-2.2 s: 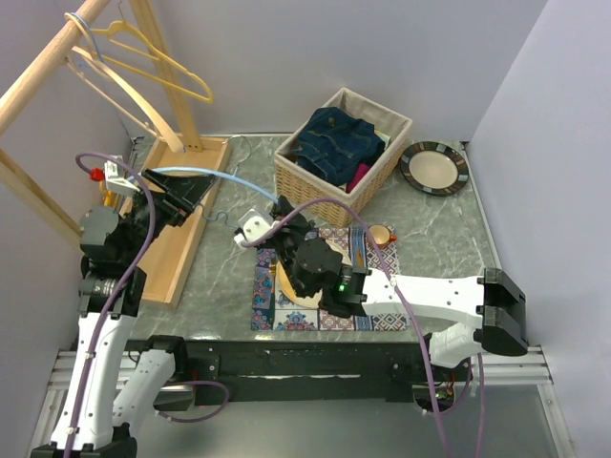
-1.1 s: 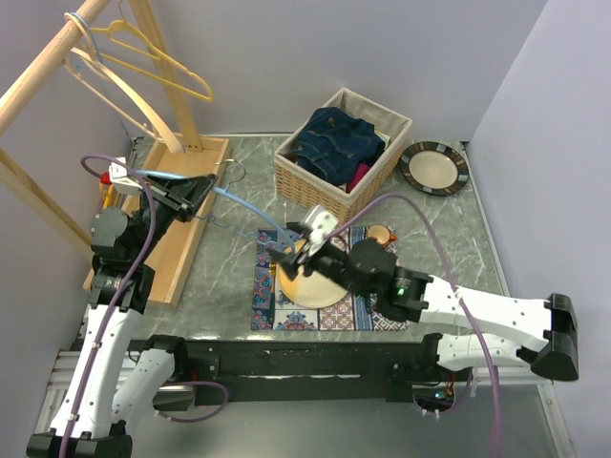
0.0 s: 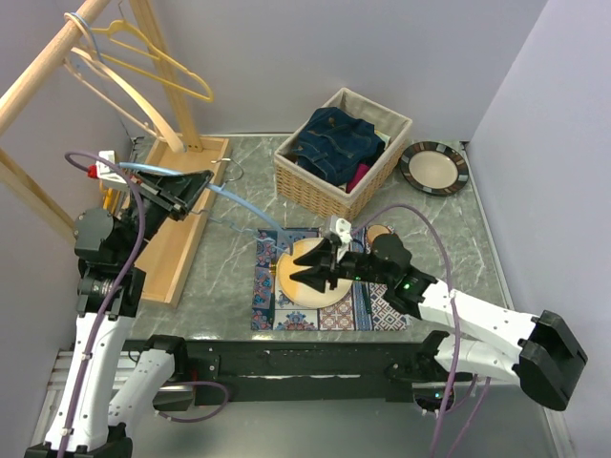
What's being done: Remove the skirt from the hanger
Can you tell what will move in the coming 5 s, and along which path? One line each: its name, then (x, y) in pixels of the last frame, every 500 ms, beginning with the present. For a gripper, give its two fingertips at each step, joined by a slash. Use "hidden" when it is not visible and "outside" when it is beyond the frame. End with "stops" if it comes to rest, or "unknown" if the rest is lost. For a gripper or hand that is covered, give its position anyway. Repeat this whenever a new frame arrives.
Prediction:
light blue plastic hanger: (210, 198) (209, 202) (213, 196) (229, 171) (223, 168) (182, 154) (140, 142) (99, 132) (58, 121) (54, 121) (53, 122)
robot's left gripper: (210, 172)/(210, 172) (212, 177)/(212, 177) (211, 178)/(211, 177) (202, 190)/(213, 187) (227, 242)/(241, 245) (236, 264)/(247, 265) (231, 266)/(244, 258) (229, 266)/(242, 256) (233, 272)/(244, 259) stops
robot's right gripper: (289, 275)/(293, 260) (290, 279)/(293, 253) (283, 254)/(283, 253) (297, 231)/(299, 228) (287, 232)/(289, 228) (239, 213)/(242, 210) (187, 207)/(190, 203) (165, 194)/(168, 190) (143, 193)/(146, 189) (139, 199)/(142, 195) (138, 200)/(141, 196)

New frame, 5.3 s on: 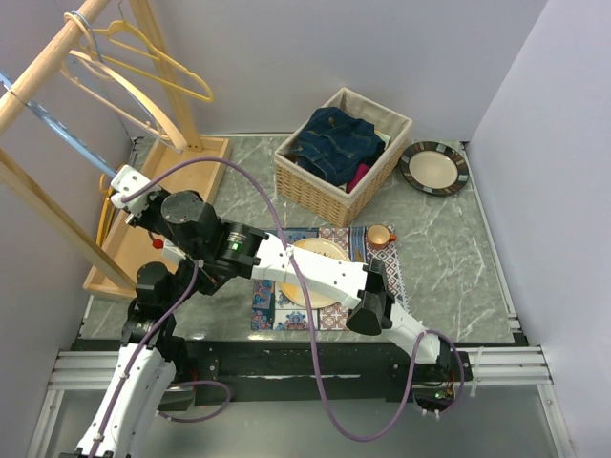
light blue plastic hanger: (52, 122) (61, 132) (80, 152) (85, 161) (83, 163) (82, 163) (82, 163) (83, 163) (84, 162) (94, 155) (101, 146)
robot's left gripper: (233, 272)/(243, 259) (233, 272)/(242, 259) (230, 270)/(241, 258) (190, 260)/(203, 249) (128, 268)/(131, 255) (93, 218)/(104, 201) (108, 181)/(129, 159) (61, 149)/(86, 126) (57, 158)/(86, 133) (81, 149)/(97, 136) (88, 136)/(92, 133)
robot's right gripper: (136, 196)/(139, 192) (136, 199)/(141, 192) (140, 218)/(161, 188) (192, 199)/(226, 156) (222, 224)/(251, 183) (243, 226)/(271, 185) (253, 237)/(279, 196) (254, 239)/(281, 199) (242, 239)/(269, 199) (233, 237)/(260, 196) (234, 234)/(263, 193)

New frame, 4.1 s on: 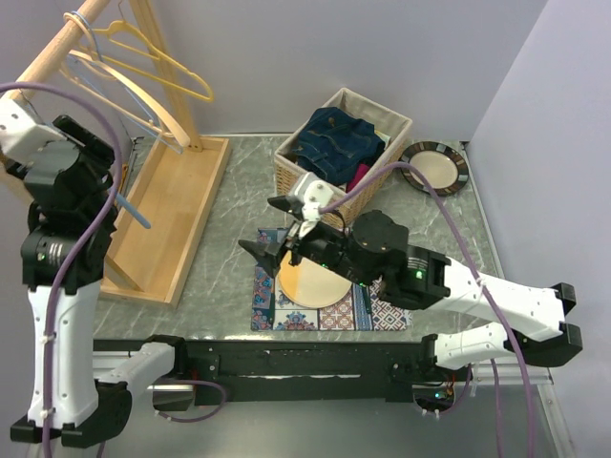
light blue plastic hanger: (84, 162) (96, 154) (101, 144) (109, 131) (117, 118) (121, 110) (113, 101) (118, 104) stops
thin blue wire hanger: (121, 96) (121, 96) (124, 96) (122, 94) (120, 92) (124, 90) (121, 88) (125, 88) (128, 87) stops
robot's left gripper: (61, 157)/(88, 134) (81, 147)/(96, 135) (89, 135)/(93, 132) (95, 119)/(99, 116) (108, 103)/(112, 101) (111, 95)/(115, 93) (100, 83)/(104, 80) (102, 96)/(112, 91) (102, 154)/(147, 146) (138, 196)/(178, 206) (152, 213)/(176, 225)
robot's right gripper: (238, 240)/(266, 200) (233, 236)/(261, 196) (234, 234)/(263, 193) (236, 231)/(266, 191) (242, 228)/(272, 188) (250, 226)/(281, 187) (254, 225)/(285, 187) (253, 226)/(284, 188) (262, 231)/(292, 193) (263, 233)/(293, 194) (300, 230)/(330, 191)

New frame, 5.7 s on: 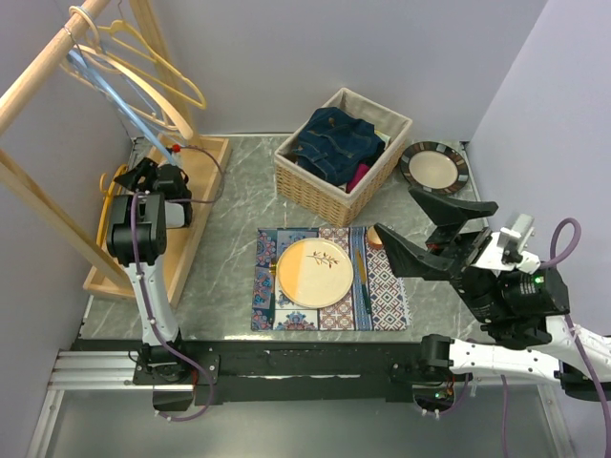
light blue plastic hanger: (121, 105) (121, 105) (121, 105) (121, 105) (122, 104) (123, 103) (126, 102) (129, 101) (118, 110) (105, 121) (103, 126)
orange plastic hanger: (111, 204) (111, 204) (111, 204) (110, 205) (112, 202) (128, 196) (172, 211) (215, 227) (232, 238) (229, 242) (220, 235)
beige plastic hanger: (126, 87) (126, 87) (126, 87) (126, 87) (127, 86) (129, 83) (131, 80) (133, 77) (123, 80) (111, 84) (112, 85)
thin blue wire hanger: (129, 86) (129, 86) (129, 86) (129, 86) (129, 85) (129, 83) (131, 79) (133, 76) (132, 75) (132, 76) (137, 76)
robot's left gripper: (116, 178)/(130, 186) (95, 182)/(109, 188) (91, 178)/(104, 182) (92, 175)/(94, 175) (91, 155)/(91, 155) (123, 142)/(125, 143) (166, 177)/(167, 178) (185, 190)/(186, 190) (185, 214)/(186, 214) (182, 225)/(184, 224) (168, 229)/(198, 225)
robot's right gripper: (370, 221)/(403, 185) (352, 225)/(384, 188) (334, 226)/(367, 189) (325, 227)/(358, 189) (323, 231)/(355, 191) (324, 224)/(356, 186) (288, 217)/(323, 190) (275, 234)/(305, 221) (222, 262)/(251, 248) (203, 279)/(223, 267) (215, 286)/(216, 286)

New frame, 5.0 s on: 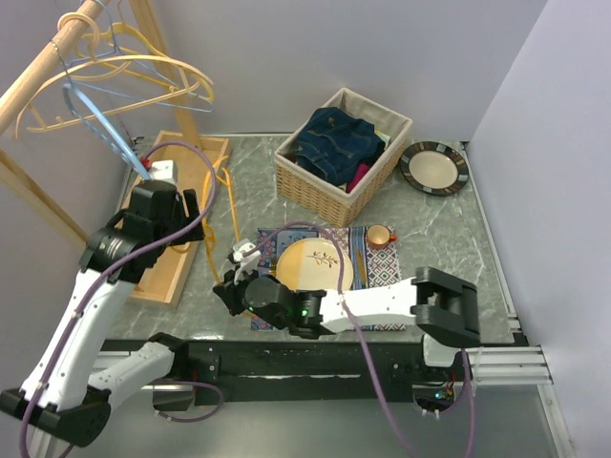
light blue plastic hanger: (103, 126) (92, 134) (97, 130) (114, 112) (113, 112) (113, 112) (113, 112) (113, 110) (115, 107) (113, 110) (113, 112)
orange plastic hanger: (220, 235) (234, 221) (245, 206) (268, 179) (265, 172) (233, 180) (171, 186) (169, 181) (173, 177) (170, 187) (172, 193)
robot's left gripper: (168, 229)/(198, 225) (181, 226)/(215, 220) (212, 223)/(240, 221) (213, 240)/(238, 249) (230, 244)/(243, 273) (228, 242)/(240, 278) (236, 262)/(253, 282) (209, 254)/(227, 284) (175, 246)/(191, 274) (176, 203)/(188, 216) (181, 195)/(188, 200)
robot's right gripper: (215, 286)/(216, 286) (231, 277)/(232, 277) (236, 257)/(237, 257) (261, 229)/(262, 228) (283, 232)/(283, 231) (274, 258)/(273, 257) (200, 242)/(200, 241) (190, 224)/(190, 224) (187, 214)/(187, 214) (191, 237)/(191, 237) (189, 242)/(189, 242)

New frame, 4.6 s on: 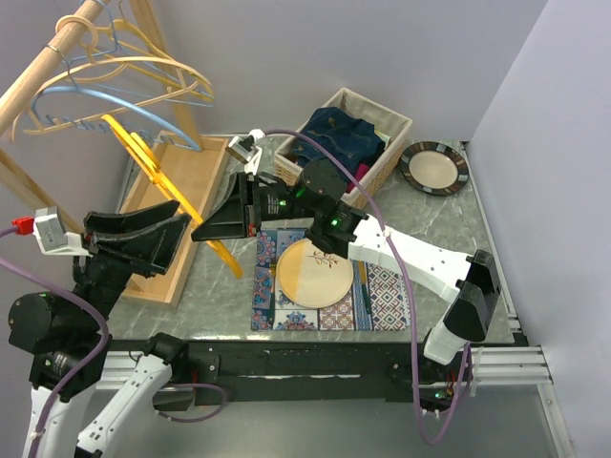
orange plastic hanger: (170, 191) (173, 194) (174, 196) (158, 194) (141, 191) (132, 194) (133, 182) (116, 172) (114, 169) (121, 168) (107, 157)
robot's left gripper: (177, 200)/(188, 211) (181, 196)/(190, 201) (178, 212)/(186, 213) (196, 209)/(196, 209) (184, 207)/(184, 207) (178, 204)/(178, 204) (169, 206)/(171, 203) (168, 209)/(172, 203) (167, 201)/(167, 201) (170, 202)/(170, 202) (160, 188)/(160, 188)
robot's right gripper: (190, 237)/(190, 237) (189, 242)/(189, 242) (190, 239)/(190, 239) (188, 248)/(188, 247) (213, 258)/(223, 244) (206, 267)/(215, 253) (196, 258)/(198, 255) (174, 241)/(177, 236) (167, 237)/(170, 233) (160, 258)/(183, 227) (203, 263)/(227, 231)

